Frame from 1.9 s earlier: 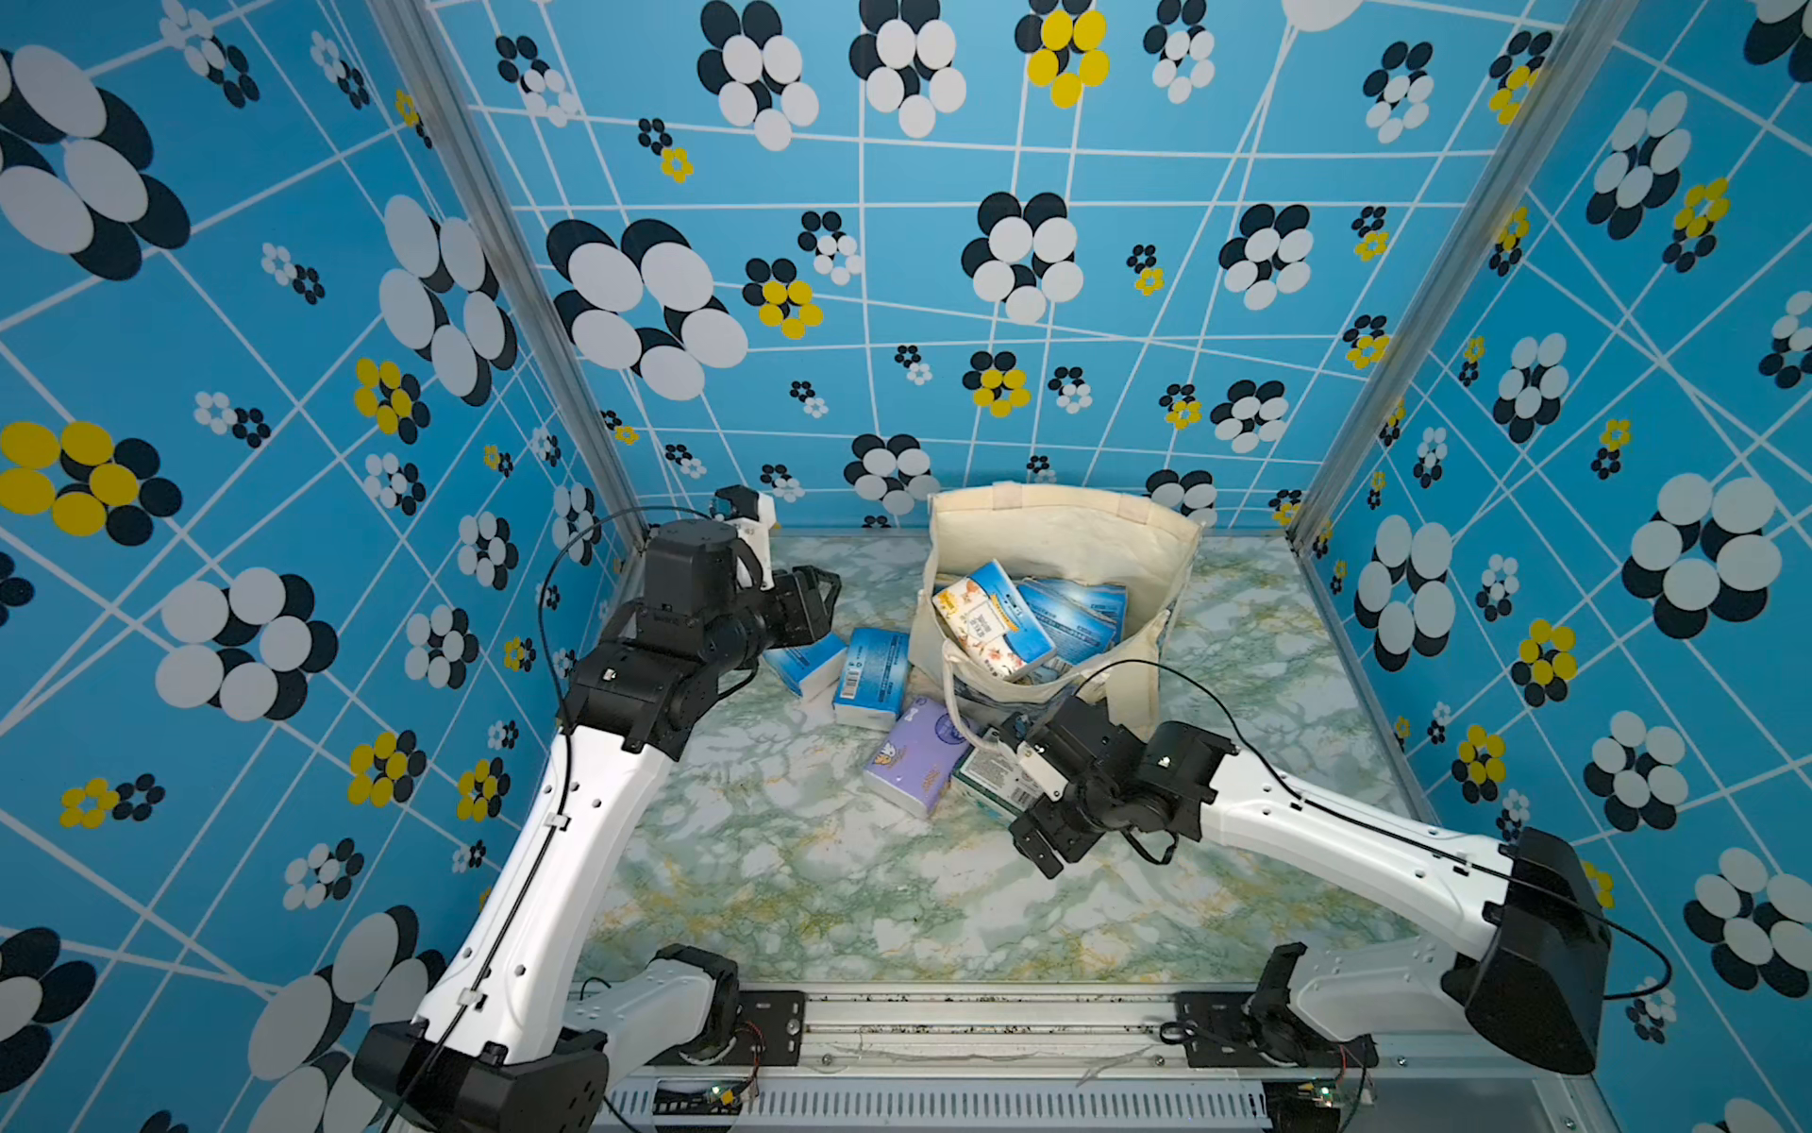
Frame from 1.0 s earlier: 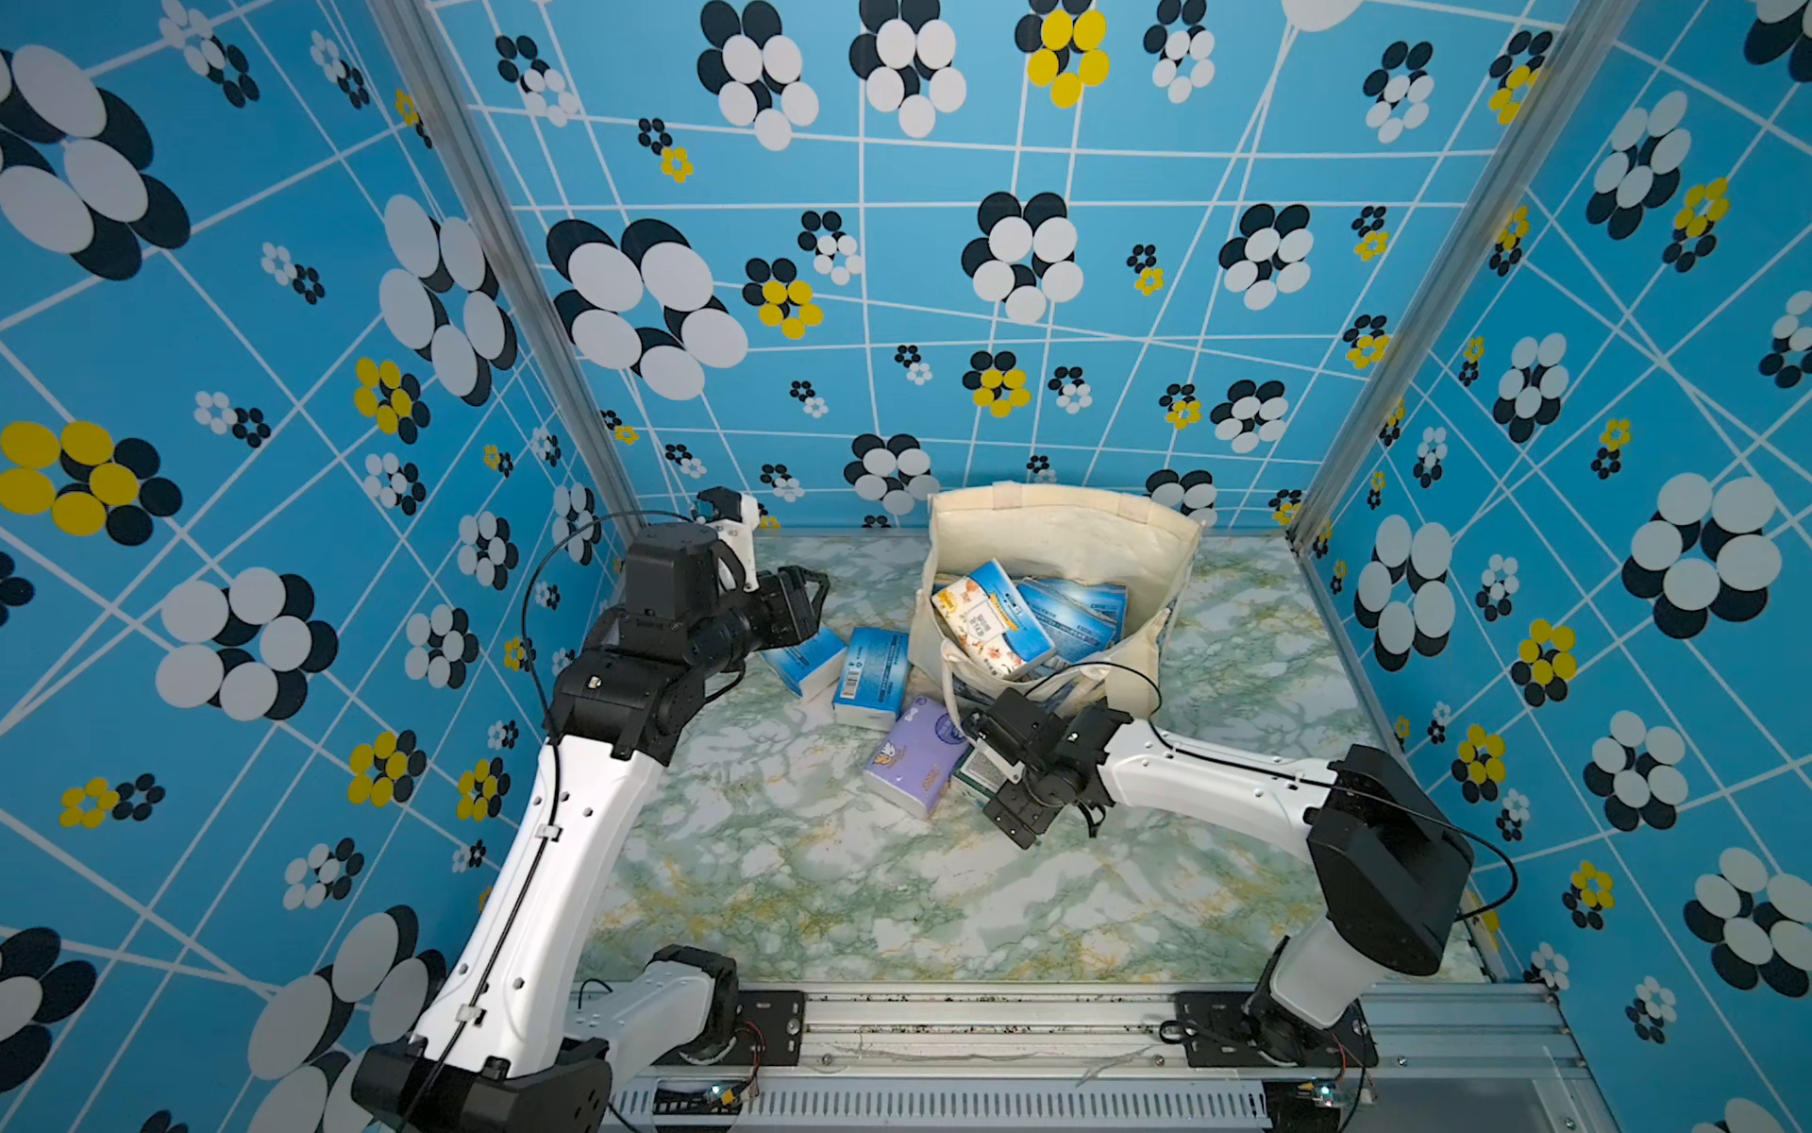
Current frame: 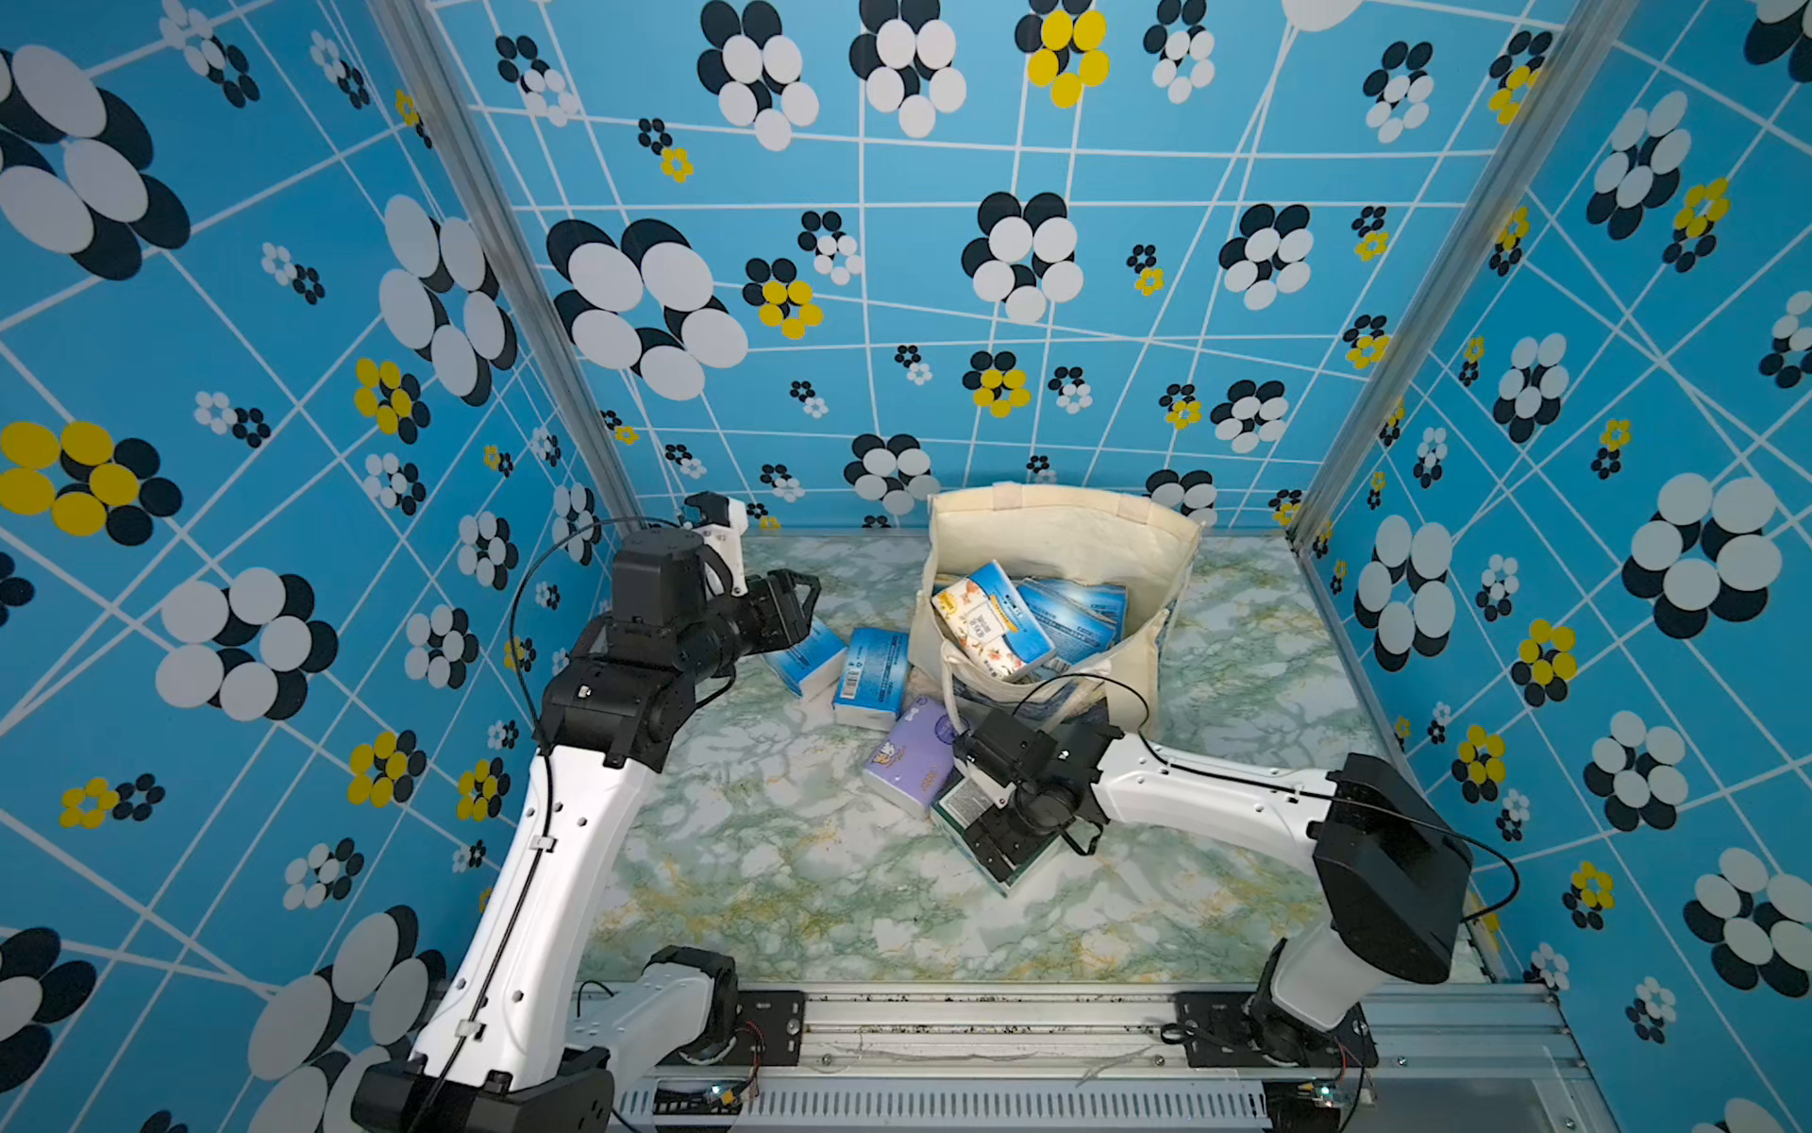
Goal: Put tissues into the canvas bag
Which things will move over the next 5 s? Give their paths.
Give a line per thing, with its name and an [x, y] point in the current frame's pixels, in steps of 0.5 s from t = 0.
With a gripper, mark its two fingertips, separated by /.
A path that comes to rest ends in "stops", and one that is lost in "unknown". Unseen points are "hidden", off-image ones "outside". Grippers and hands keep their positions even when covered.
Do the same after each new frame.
green and white tissue pack: [997, 827] [1000, 737] [1003, 647] [1048, 521] [1098, 552] [1113, 558] [1102, 572] [1092, 586] stops
robot's left gripper: [779, 592]/[818, 583] [776, 591]/[815, 583] [781, 593]/[822, 584] [820, 569]/[861, 561] [845, 565]/[896, 562] [839, 576]/[888, 574] [873, 561]/[906, 559] [891, 551]/[923, 549] [793, 616]/[846, 608] [819, 676]/[886, 662] [828, 685]/[894, 676]
robot's right gripper: [981, 858]/[1033, 810] [982, 862]/[1025, 827] [966, 857]/[995, 827] [1023, 578]/[1065, 557] [1088, 583]/[1136, 566] [1097, 578]/[1171, 555] [1113, 538]/[1191, 528] [1116, 561]/[1194, 553] [1158, 593]/[1241, 593] [1152, 600]/[1233, 600] [1152, 609]/[1233, 608]

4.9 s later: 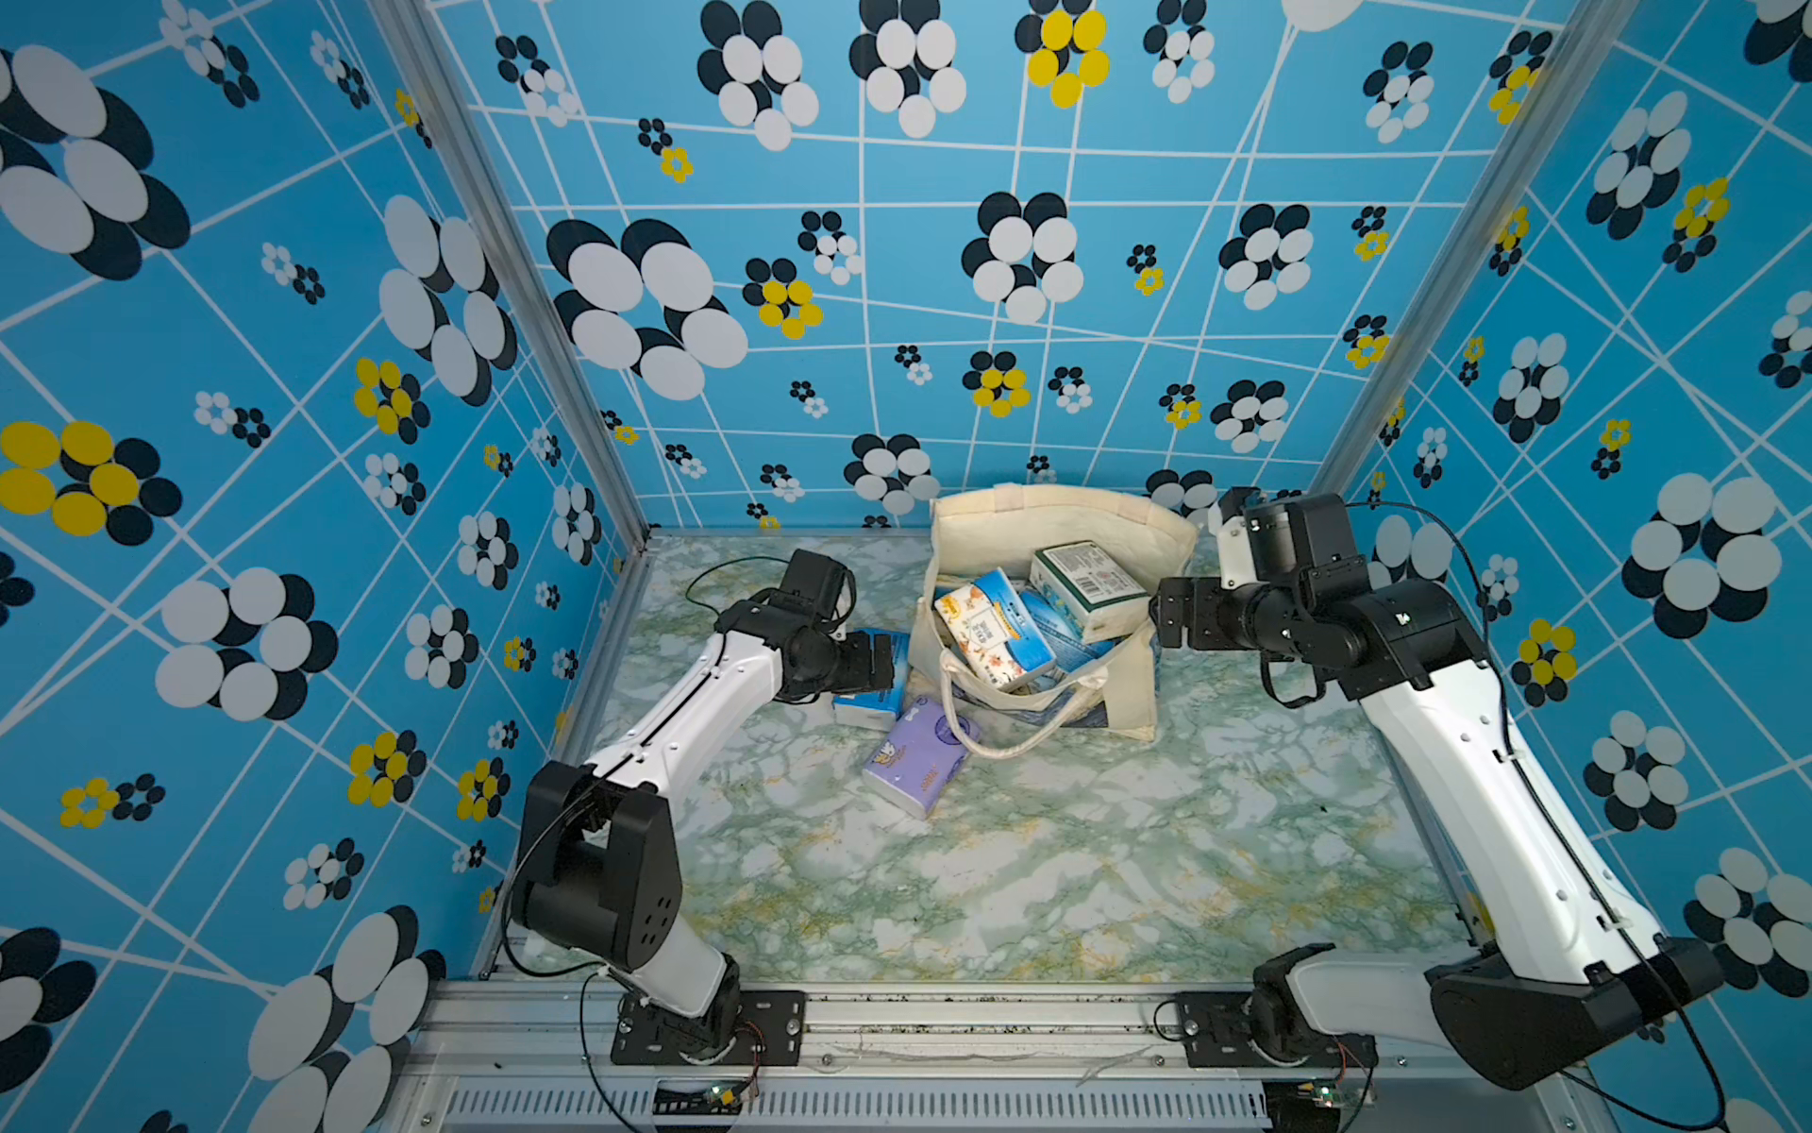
blue tissue pack: [872, 677] [872, 677] [875, 674] [880, 672] [886, 603] [892, 518] [958, 534] [1023, 549] stops
robot's left gripper: [825, 682]/[892, 673] [834, 689]/[898, 686] [848, 678]/[911, 684] [855, 680]/[896, 684] [820, 683]/[852, 681] [856, 539]/[901, 543] [1010, 540]/[1049, 555] [1000, 519]/[1039, 543] [942, 500]/[985, 517] [921, 568]/[947, 573] [933, 568]/[935, 568]
robot's right gripper: [1152, 607]/[1233, 607] [1152, 610]/[1234, 610] [1153, 611]/[1235, 610] [1153, 613]/[1234, 612] [1152, 618]/[1233, 617] [1137, 614]/[1215, 613] [1121, 586]/[1196, 586] [1107, 577]/[1179, 576] [1090, 544]/[1144, 541] [1066, 538]/[1112, 535] [1052, 544]/[1092, 542]

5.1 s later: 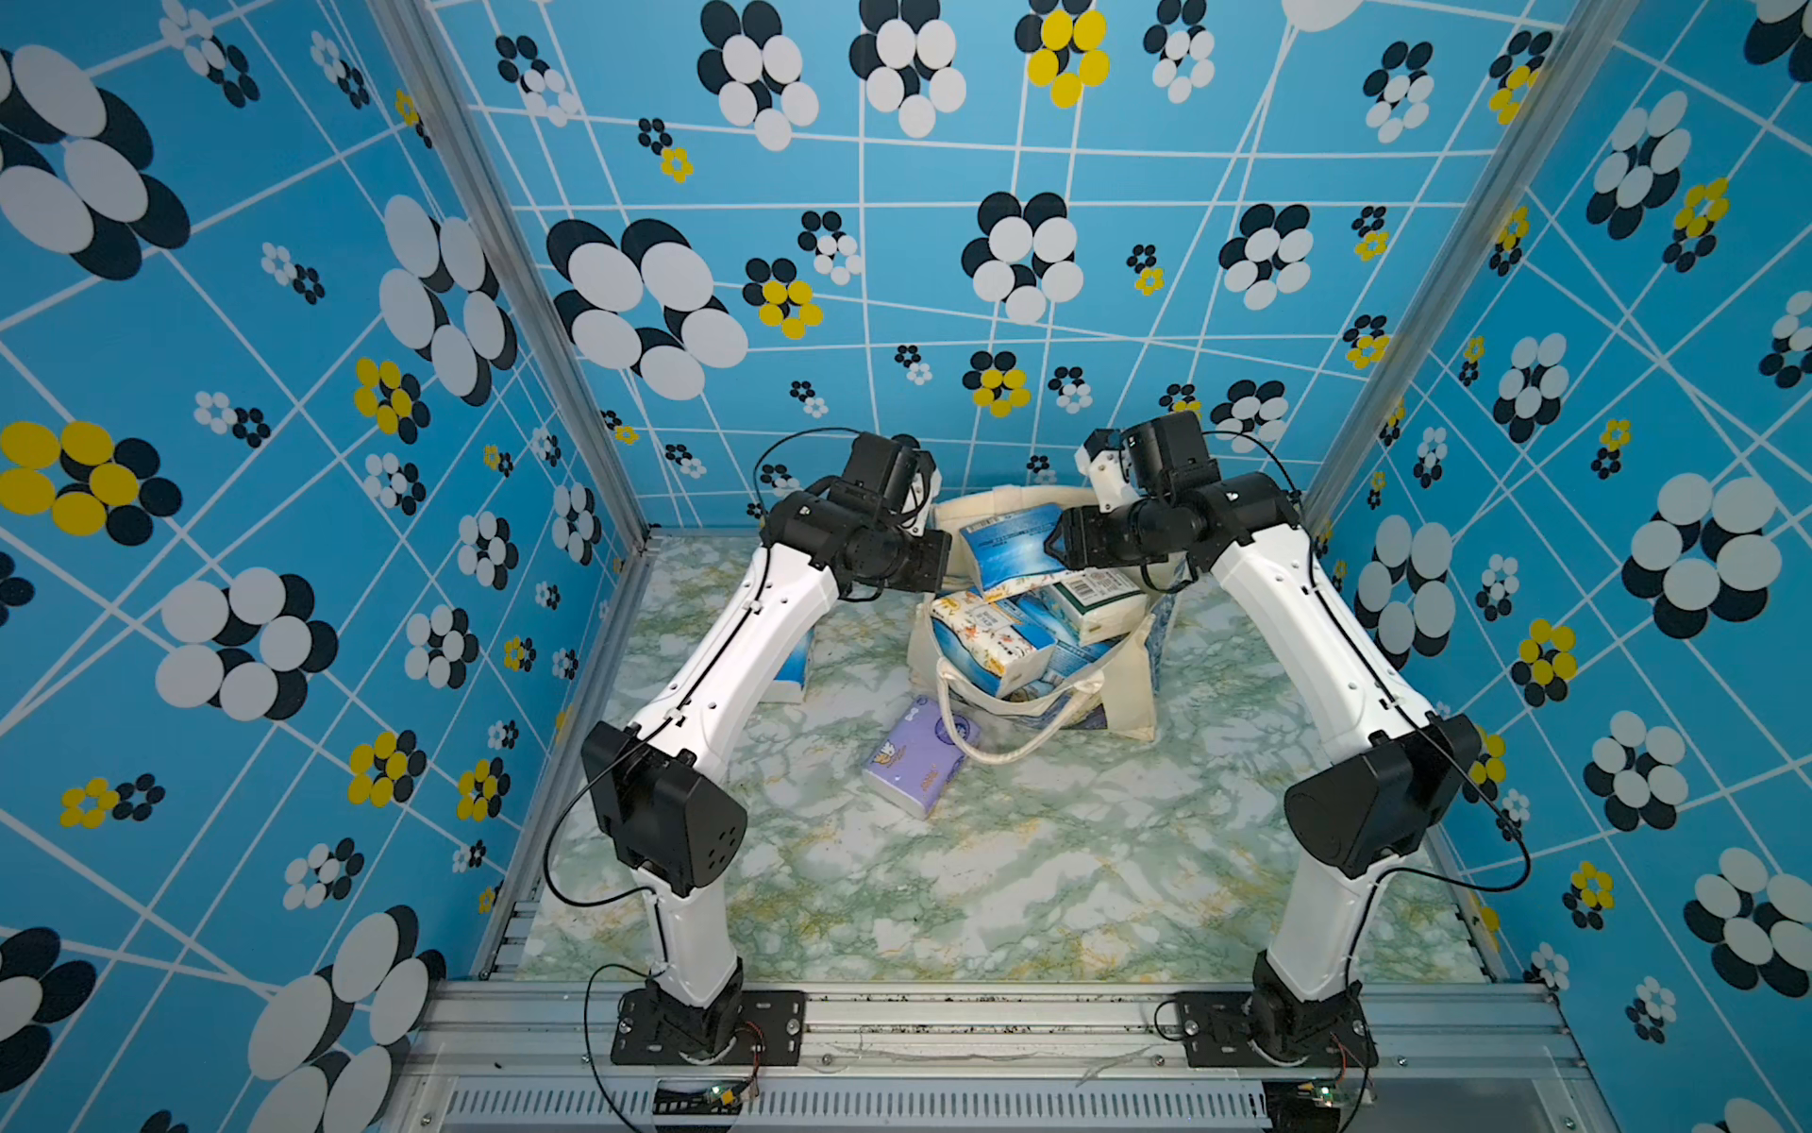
purple tissue pack: [917, 756] [917, 756] [917, 756] [917, 756] [917, 756] [917, 756] [917, 756] [928, 762] [955, 773] stops
robot's left gripper: [935, 569]/[936, 569] [936, 564]/[937, 564] [931, 559]/[932, 559] [929, 558]/[930, 558] [906, 533]/[916, 534] [835, 660]/[837, 660] [868, 706]/[871, 705] [893, 745]/[893, 745] [927, 809]/[928, 809] [889, 730]/[915, 727] [811, 683]/[845, 676]
robot's right gripper: [1046, 547]/[1085, 545] [1015, 561]/[1042, 556] [1036, 593]/[1064, 586] [1057, 570]/[1090, 563] [1057, 541]/[1097, 527] [1043, 666]/[1079, 641] [999, 832]/[1037, 803] [981, 827]/[1030, 802] [982, 827]/[1038, 804] [969, 827]/[1037, 800] [953, 816]/[1019, 787]

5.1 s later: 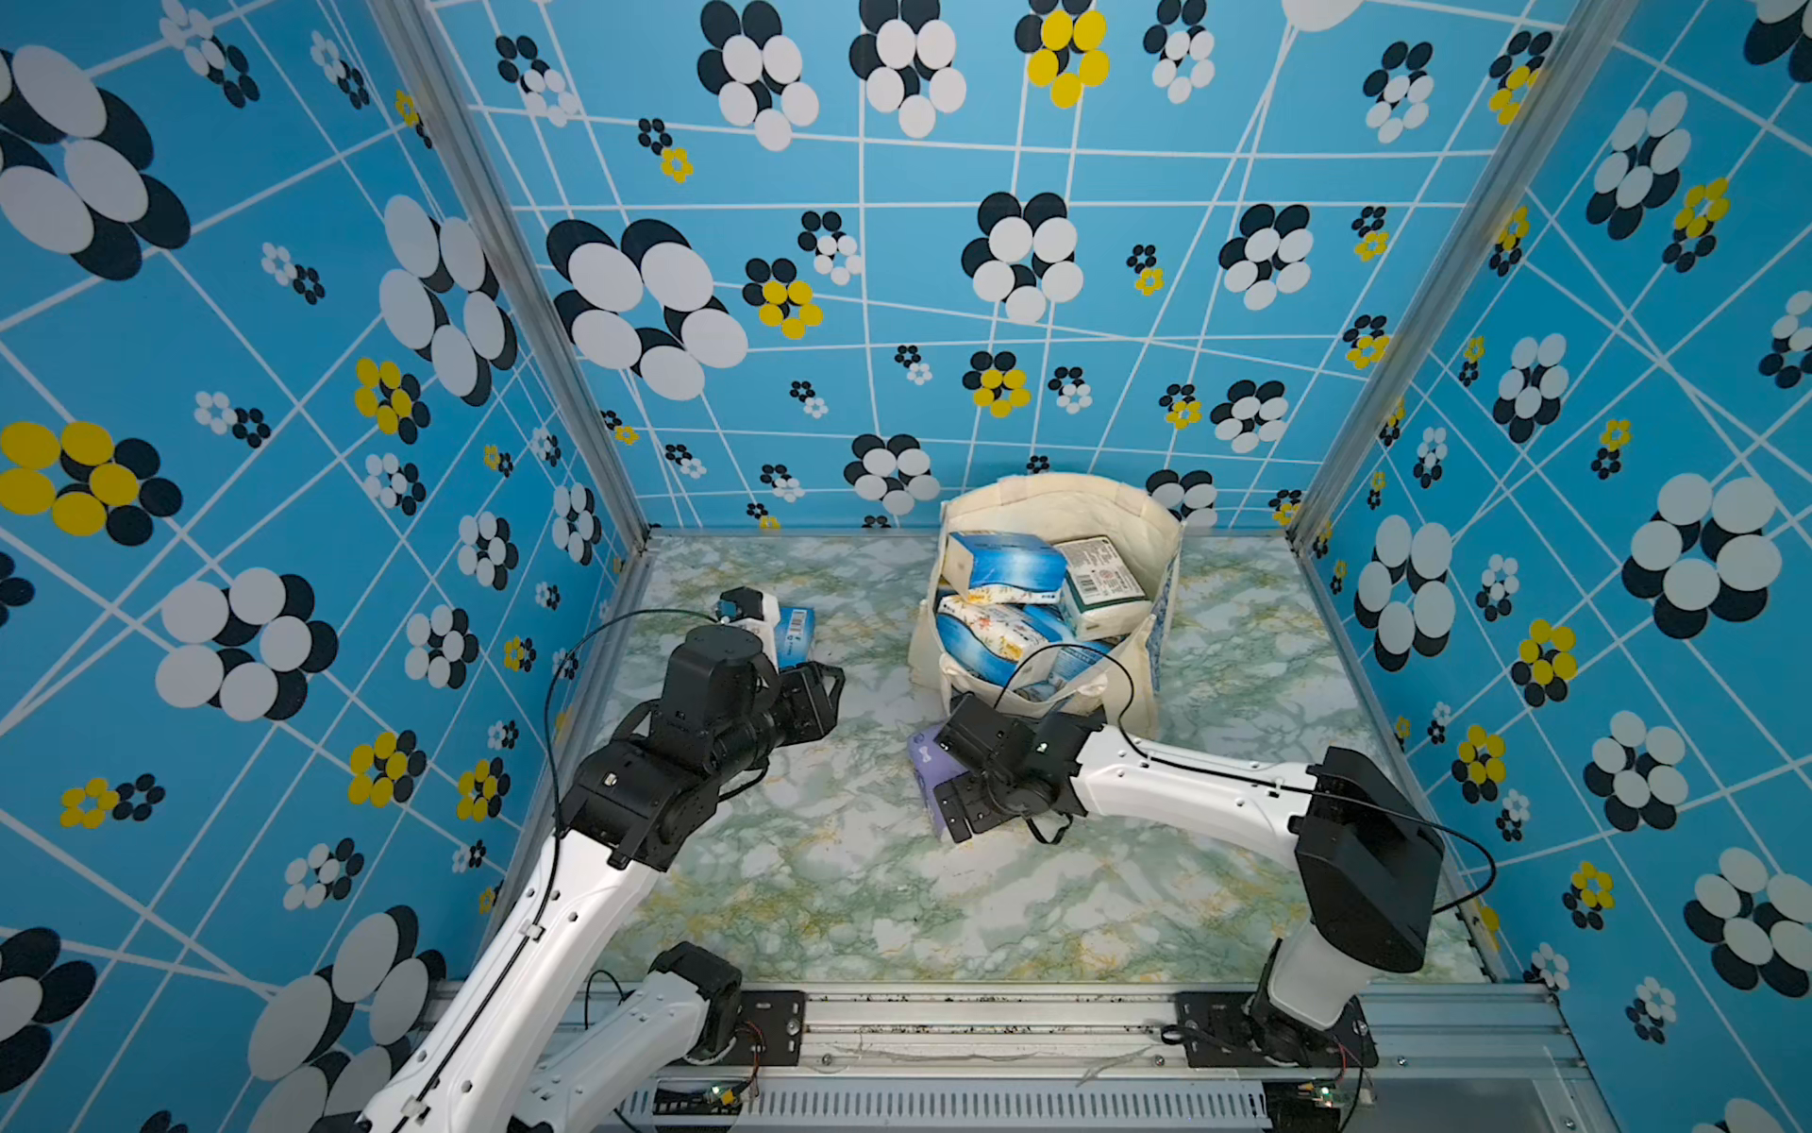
purple tissue pack: [957, 779] [957, 779] [957, 779] [956, 779] [941, 782] [921, 764] [1023, 546] [1090, 536] [1106, 558] stops
robot's left gripper: [808, 683]/[842, 675] [795, 684]/[829, 676] [790, 683]/[824, 674] [787, 683]/[822, 674] [786, 676]/[822, 666] [776, 652]/[813, 642] [778, 637]/[815, 627] [747, 657]/[797, 643] [747, 661]/[804, 644] [739, 672]/[806, 651] [741, 682]/[805, 661]
robot's right gripper: [950, 812]/[1016, 782] [928, 798]/[993, 769] [938, 795]/[1002, 764] [936, 803]/[998, 772] [939, 801]/[974, 782] [898, 807]/[922, 784] [1035, 514]/[1077, 500] [1082, 568]/[1123, 554] [1102, 573]/[1151, 556] [1091, 521]/[1172, 504] [1101, 540]/[1182, 527]

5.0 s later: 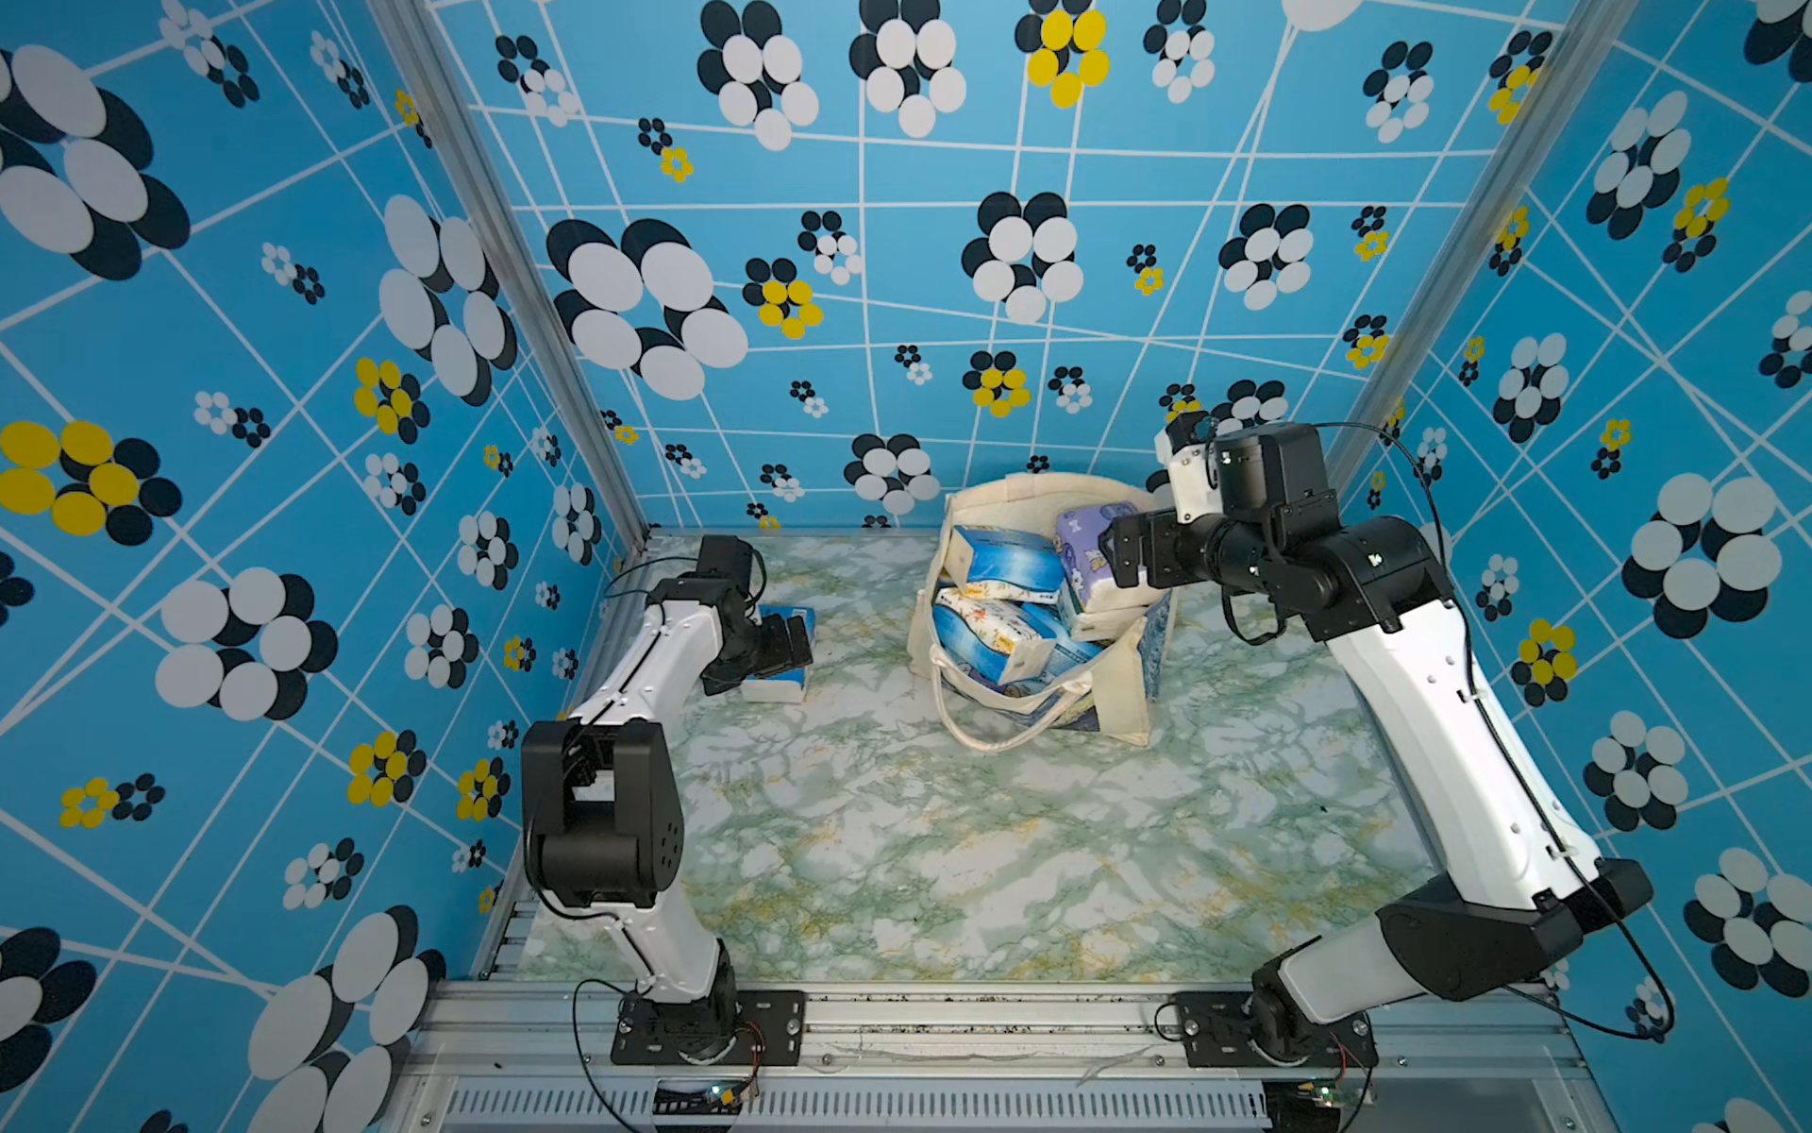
blue tissue pack: [776, 651] [776, 651] [776, 651] [777, 651] [786, 651] [839, 622] [904, 586] [968, 550] [1005, 558] [1042, 566] [1036, 575]
robot's left gripper: [741, 680]/[806, 659] [735, 643]/[800, 632] [739, 653]/[802, 645] [748, 657]/[810, 650] [757, 659]/[819, 655] [778, 656]/[800, 655] [759, 622]/[785, 620] [937, 563]/[976, 573] [1005, 585]/[1042, 594] [1019, 562]/[1061, 572] [1000, 567]/[1074, 582]
robot's right gripper: [1102, 541]/[1183, 528] [1111, 535]/[1193, 522] [1124, 532]/[1208, 520] [1124, 528]/[1208, 517] [1113, 532]/[1195, 521] [1107, 540]/[1189, 530] [1110, 568]/[1190, 560] [1134, 569]/[1212, 572] [1137, 564]/[1214, 569] [1145, 557]/[1220, 565] [1129, 555]/[1200, 565]

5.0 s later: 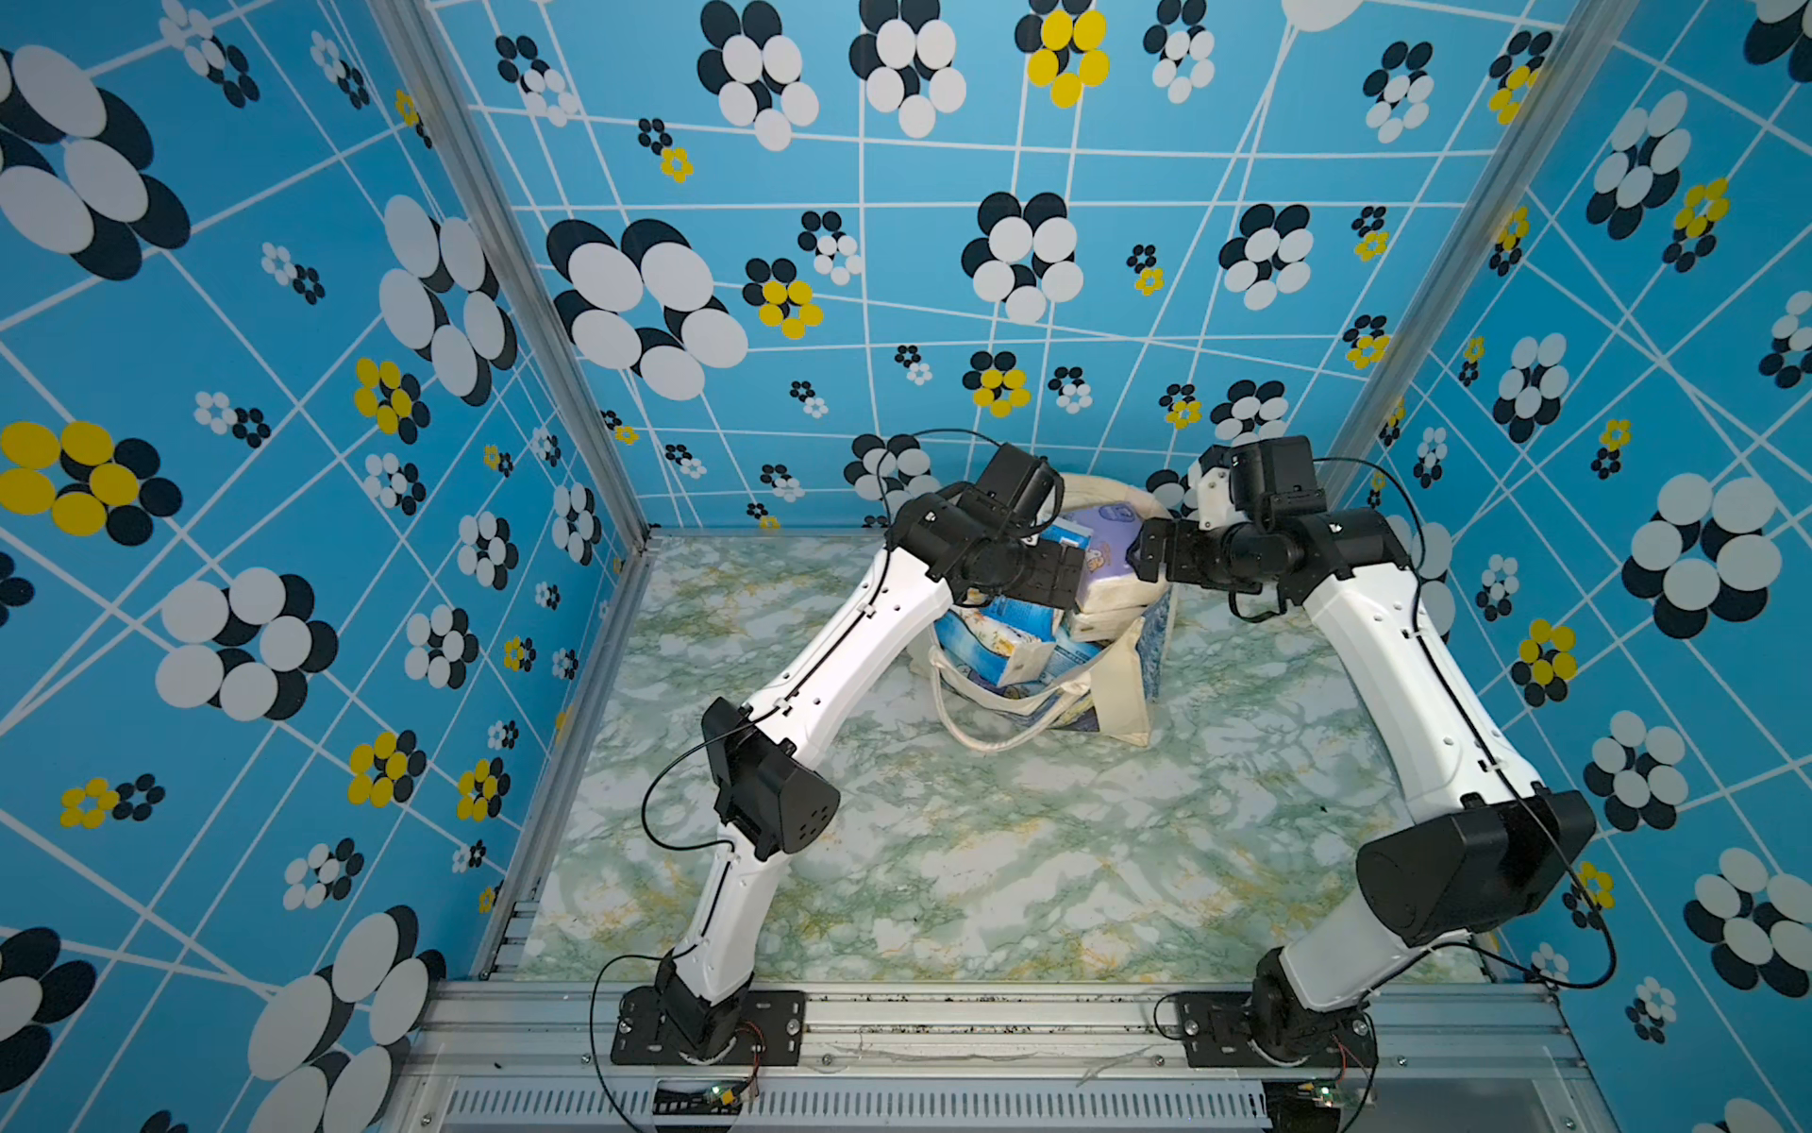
blue tissue pack: hidden [1008, 566] [1008, 566] [1008, 566] [1007, 566] [1005, 566] [1000, 565] [985, 566] [957, 590] stops
purple tissue pack: [1113, 555] [1113, 555] [1113, 555] [1112, 556] [1109, 558] [1108, 558] [1111, 557] [1113, 558] [1099, 572] [1090, 570] [1079, 572]
cream canvas bag: [1045, 609] [1045, 609] [1045, 609] [1045, 609] [1045, 609] [1045, 609] [1044, 609] [1035, 612] [1012, 626] stops
robot's left gripper: [1000, 567]/[1074, 582] [943, 506]/[979, 509] [926, 540]/[958, 544] [916, 560]/[937, 562] [925, 565]/[935, 566] [933, 566]/[934, 566] [932, 564]/[934, 564] [915, 541]/[916, 541] [856, 589]/[857, 589] [866, 586]/[870, 586] [874, 577]/[896, 573]
robot's right gripper: [1129, 555]/[1200, 565] [1128, 544]/[1196, 556] [1130, 544]/[1194, 556] [1131, 558]/[1187, 571] [1127, 580]/[1185, 594] [1131, 591]/[1174, 602] [1135, 599]/[1162, 605] [1182, 585]/[1184, 585] [1174, 573]/[1176, 573] [1146, 570]/[1151, 571] [1143, 556]/[1166, 560]

